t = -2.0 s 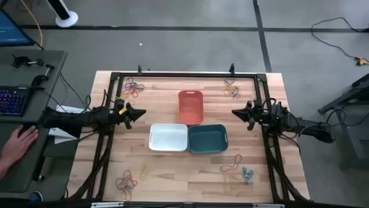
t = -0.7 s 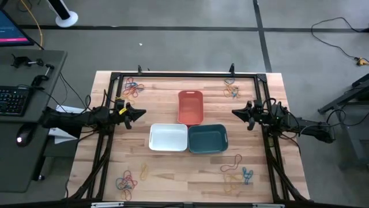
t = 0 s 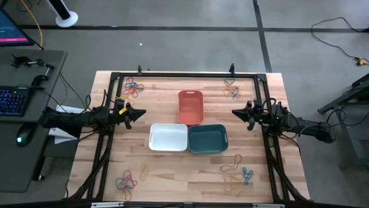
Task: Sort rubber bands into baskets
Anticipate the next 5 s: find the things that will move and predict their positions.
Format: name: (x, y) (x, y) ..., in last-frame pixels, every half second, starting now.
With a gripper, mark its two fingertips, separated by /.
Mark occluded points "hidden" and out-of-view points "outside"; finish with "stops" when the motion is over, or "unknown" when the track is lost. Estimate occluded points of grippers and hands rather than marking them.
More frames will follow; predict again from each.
robot's right gripper: (232, 111)/(232, 111) (232, 111)/(232, 111) (232, 111)/(232, 111) (232, 111)/(232, 111) (239, 92)/(239, 92) (226, 96)/(228, 95) (222, 87)/(228, 86) (224, 92)/(228, 91) (224, 92)/(224, 92) (225, 86)/(225, 86) (221, 94)/(226, 92)

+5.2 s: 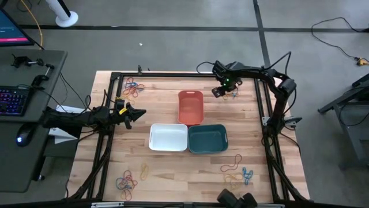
yellow rubber band: (230, 92) (230, 93) (230, 93) (228, 93) (208, 98) (193, 112) (181, 128) (174, 138) stops
robot's right gripper: (222, 96)/(227, 93) (220, 97)/(224, 96) (222, 98)/(224, 98) (221, 96)/(221, 96) (203, 94)/(203, 94) (184, 114)/(184, 114) (174, 131)/(174, 131) (172, 134)/(173, 133) (177, 127)/(180, 122) (228, 94)/(234, 90) (228, 96)/(232, 92)

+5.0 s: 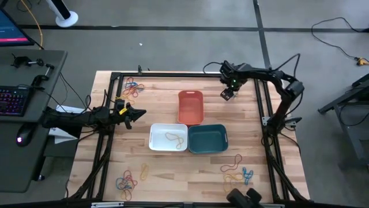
yellow rubber band: hidden hidden hidden hidden hidden hidden hidden (194, 96) (178, 123) (170, 137) (170, 138)
robot's right gripper: (228, 96)/(232, 92) (227, 97)/(230, 94) (229, 87)/(229, 87) (226, 92)/(228, 90) (224, 97)/(228, 92) (227, 98)/(227, 98) (223, 84)/(223, 84) (192, 96)/(192, 96) (172, 131)/(172, 131) (172, 137)/(173, 136) (171, 132)/(173, 127)

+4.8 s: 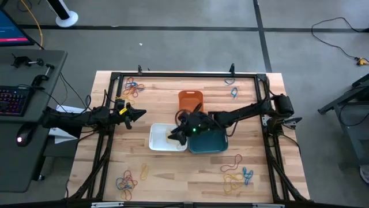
yellow rubber band: (234, 177) (234, 177) (234, 177) hidden hidden hidden hidden hidden hidden (223, 173) (224, 172)
yellow rubber band: (230, 185) (230, 185) (230, 185) hidden hidden hidden hidden (229, 181) (227, 180) (223, 178) (223, 177)
robot's left gripper: (146, 111)/(146, 111) (145, 109)/(145, 109) (142, 107)/(142, 107) (147, 108)/(149, 112) (153, 109)/(155, 115) (154, 108)/(156, 114) (148, 93)/(150, 100) stops
robot's right gripper: (168, 136)/(171, 132) (197, 144)/(199, 137) (228, 178)/(232, 170) (233, 180)/(234, 171) (229, 183)/(230, 175) (231, 177)/(231, 177) (230, 176)/(230, 176) (223, 169)/(223, 167) (226, 177)/(228, 170) (232, 177)/(236, 171) (231, 176)/(235, 171)

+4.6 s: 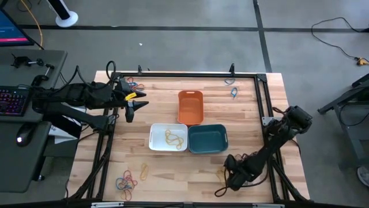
yellow rubber band: (223, 173) (225, 172) (226, 171) (228, 170) (230, 168) (221, 159) (184, 150) (170, 144) (173, 142) stops
robot's left gripper: (147, 95)/(149, 102) (146, 94)/(149, 101) (146, 92)/(149, 99) (146, 92)/(148, 99) (146, 92)/(148, 99) (145, 91)/(148, 97) (146, 89)/(149, 95) (146, 90)/(149, 95) (147, 89)/(150, 94) (146, 94)/(151, 97) (131, 98)/(136, 101)
robot's right gripper: (233, 177)/(237, 172) (231, 176)/(234, 171) (236, 182)/(236, 182) (235, 176)/(235, 176) (242, 171)/(242, 171) (220, 158)/(220, 158) (179, 148)/(179, 148) (167, 141)/(167, 141) (172, 138)/(172, 133) (190, 120)/(191, 112) (204, 111)/(207, 103)

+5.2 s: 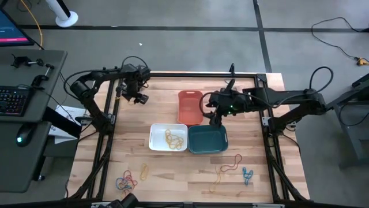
yellow rubber band: (125, 99) (125, 99) (125, 99) (128, 98) hidden (158, 107) (168, 130) (174, 138) stops
robot's left gripper: (128, 102)/(134, 104) (130, 103)/(135, 106) (133, 102)/(137, 106) (137, 106)/(137, 106) (145, 93)/(145, 93) (155, 101)/(155, 101) (169, 130)/(169, 130) (170, 137)/(170, 137) (171, 136)/(171, 136) (161, 115)/(165, 121) (137, 94)/(144, 96)
robot's right gripper: (203, 114)/(206, 107) (202, 115)/(205, 108) (202, 116)/(206, 109) (202, 122)/(206, 115) (203, 122)/(207, 114) (204, 117)/(208, 110) stops

